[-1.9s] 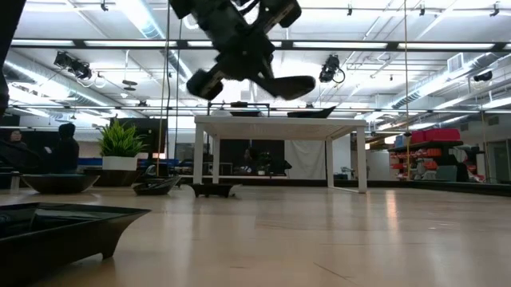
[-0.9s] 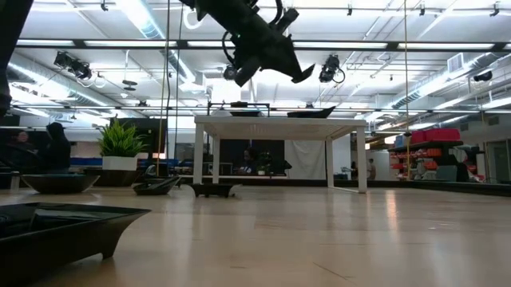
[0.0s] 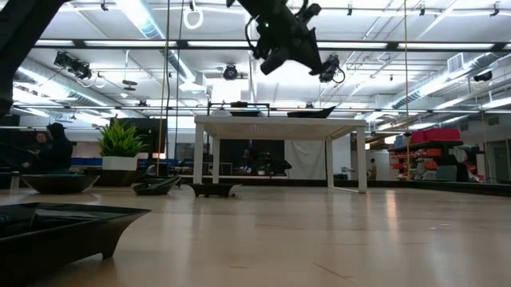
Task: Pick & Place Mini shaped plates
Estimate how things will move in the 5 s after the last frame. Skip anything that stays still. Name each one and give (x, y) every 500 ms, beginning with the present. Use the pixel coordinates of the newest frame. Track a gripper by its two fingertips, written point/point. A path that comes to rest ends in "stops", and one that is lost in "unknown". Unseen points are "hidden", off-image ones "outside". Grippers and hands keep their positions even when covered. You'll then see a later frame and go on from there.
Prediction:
black teardrop mini plate: (318, 69) (317, 80) (316, 90) (315, 100) (314, 98) (313, 96) (317, 99) (321, 107) (321, 109) (320, 106) (319, 103)
robot's left gripper: (320, 69)/(320, 69) (312, 85)/(312, 85) (319, 96)/(319, 96) (312, 101)/(312, 101) (316, 98)/(316, 98) (310, 92)/(310, 91) (319, 98)/(319, 98) (319, 108)/(319, 108) (316, 109)/(317, 109) (315, 110)/(315, 110) (315, 102)/(315, 102)

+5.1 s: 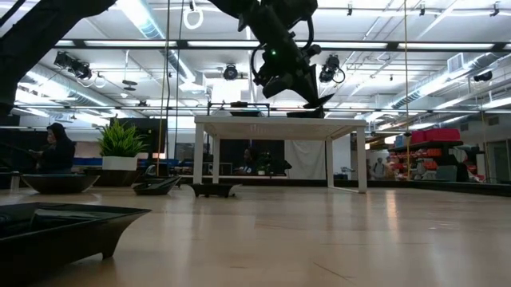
black teardrop mini plate: (319, 102) (315, 104) (312, 105) (312, 106) (312, 106) (313, 112) stops
robot's left gripper: (317, 102)/(317, 102) (311, 104)/(311, 104) (311, 105)/(311, 105) (310, 106)/(310, 106) (310, 106)/(310, 105) (308, 107)/(312, 104) (316, 92)/(320, 88) (341, 74)/(347, 68) (328, 68)/(336, 60) (323, 65)/(328, 57) (298, 88)/(299, 88)

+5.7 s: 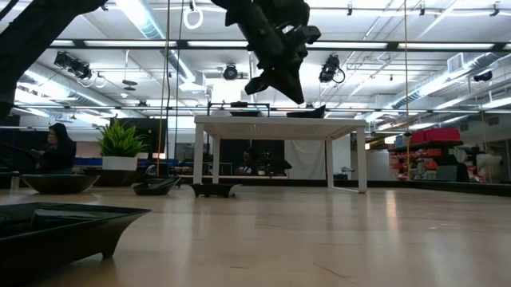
robot's left gripper: (304, 102)/(304, 102) (313, 107)/(313, 107) (324, 105)/(324, 105) (328, 94)/(328, 94) (317, 82)/(317, 82) (318, 82)/(318, 82) (318, 91)/(318, 91) (317, 104)/(317, 104) (315, 105)/(315, 105) (314, 109)/(314, 109) (313, 110)/(313, 110)

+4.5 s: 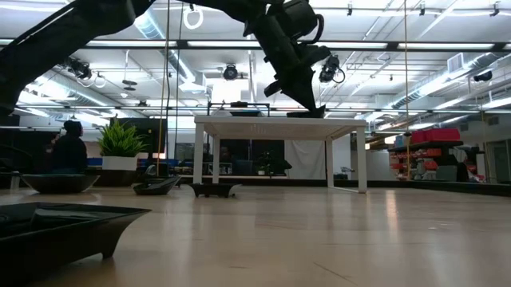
black teardrop mini plate: (313, 112) (313, 112) (313, 112) (313, 112) (313, 112) (310, 112) (307, 111) (304, 110) stops
robot's left gripper: (314, 109)/(314, 109) (313, 110)/(313, 110) (312, 111)/(312, 111) (316, 108)/(316, 108) (314, 109)/(314, 109) (316, 118)/(316, 118) (307, 122)/(307, 122) (303, 121)/(303, 121) (301, 107)/(301, 107) (288, 90)/(288, 90) (285, 101)/(285, 101)

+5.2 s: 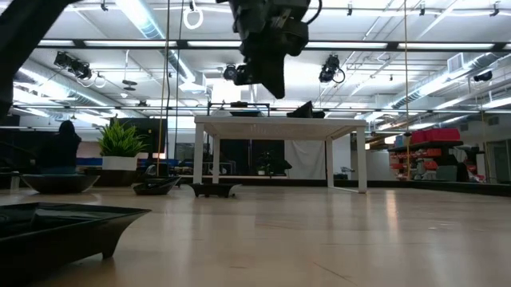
black square footed mini plate: (53, 241) (53, 241) (53, 241) (53, 241) (53, 241) (53, 241) (53, 241) (54, 242) (55, 242) (61, 243) (106, 207)
robot's left gripper: (281, 98)/(282, 98) (226, 102)/(226, 102) (188, 67)/(188, 66) (93, 12)/(93, 1) outside outside outside outside outside outside outside

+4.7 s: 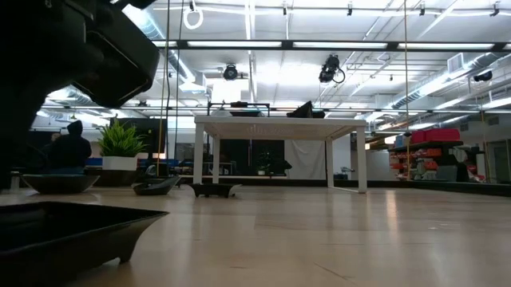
black square footed mini plate: (64, 243) (134, 182) (204, 122) (255, 77) (263, 44) (259, 49) (253, 66) (247, 82) (246, 86) (245, 90) (244, 93)
robot's left gripper: outside outside (165, 116)/(168, 114) (232, 72)/(233, 71) (243, 38)/(243, 37) (249, 57)/(250, 56) (242, 77)/(242, 77) (237, 83)/(237, 82) (236, 88)/(236, 88) (239, 90)/(239, 89) (235, 95)/(236, 94)

